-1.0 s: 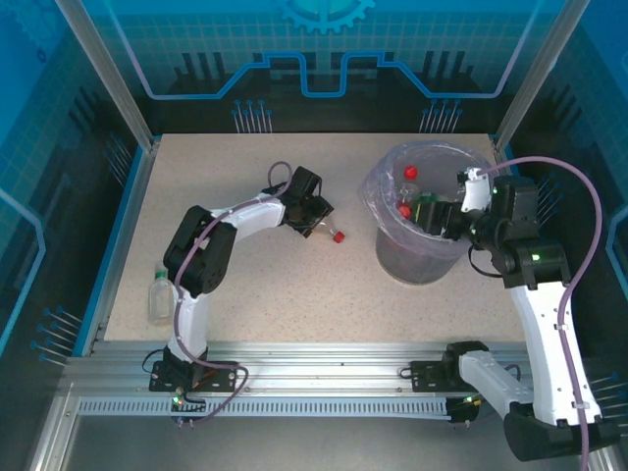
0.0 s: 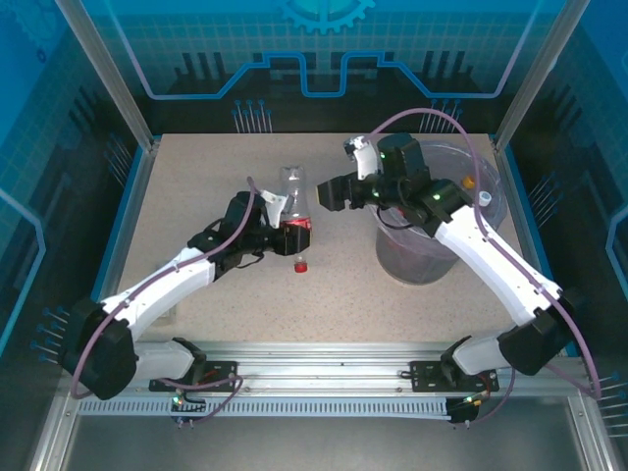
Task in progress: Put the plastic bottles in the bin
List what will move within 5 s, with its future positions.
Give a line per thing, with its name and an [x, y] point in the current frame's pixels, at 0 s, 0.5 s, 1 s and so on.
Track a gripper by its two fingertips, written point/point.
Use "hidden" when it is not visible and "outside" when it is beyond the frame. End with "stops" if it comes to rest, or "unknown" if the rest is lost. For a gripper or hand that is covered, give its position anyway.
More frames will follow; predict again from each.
clear plastic bottle with red label and red cap: [295, 213] [306, 217] [310, 215] [357, 148] [445, 121] [460, 149] [447, 160] [433, 173] [425, 190] [420, 198] [420, 198]
robot's left gripper: [297, 233]/[310, 236] [309, 240]/[319, 247] [309, 239]/[322, 248] [301, 224]/[325, 238] [351, 193]/[375, 204] [367, 188]/[392, 195] stops
robot's right gripper: [319, 191]/[342, 182] [298, 191]/[321, 185] [301, 189]/[317, 185] [344, 118]/[362, 111] [471, 82]/[495, 81] [467, 128]/[491, 127] [446, 136]/[468, 132] [428, 158]/[449, 154] [422, 171]/[442, 168] [451, 161]/[484, 164] [452, 167]/[470, 170]

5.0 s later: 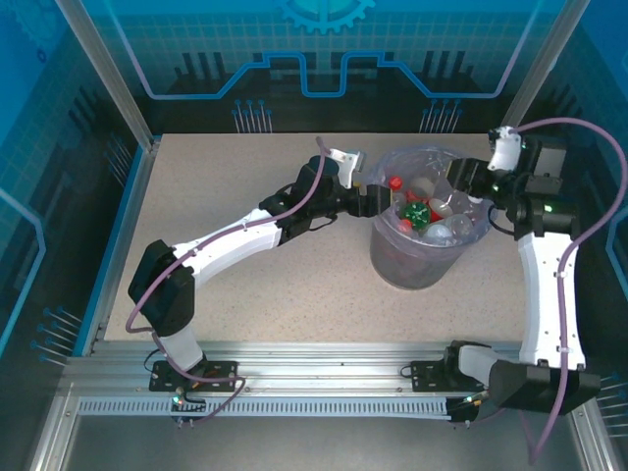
clear plastic bottle with red label and red cap: [420, 198] [419, 200] [420, 204] [411, 196] [396, 193] [378, 193] [360, 194] [340, 196] [320, 199] stops
gray bin with plastic liner: [427, 214] [428, 214] [426, 218] [415, 211] [398, 207] [379, 205] [359, 203] [340, 204] [321, 206] stops
robot's left gripper: [365, 190]/[390, 195] [364, 189]/[389, 195] [363, 189]/[388, 194] [354, 188]/[380, 191] [336, 185]/[363, 185] [321, 177]/[352, 180] [240, 202]/[274, 199] [180, 252]/[214, 238] [181, 243]/[215, 231] [189, 231]/[222, 224] [196, 217]/[229, 213]
robot's right gripper: [453, 167]/[470, 171] [438, 156]/[444, 157] [441, 183]/[447, 184] [416, 174]/[421, 175] [411, 166]/[430, 167] [465, 186]/[489, 194] [423, 189]/[441, 196] [361, 185]/[377, 188] [419, 199]/[452, 204] [416, 228]/[450, 228] [406, 219]/[439, 215]

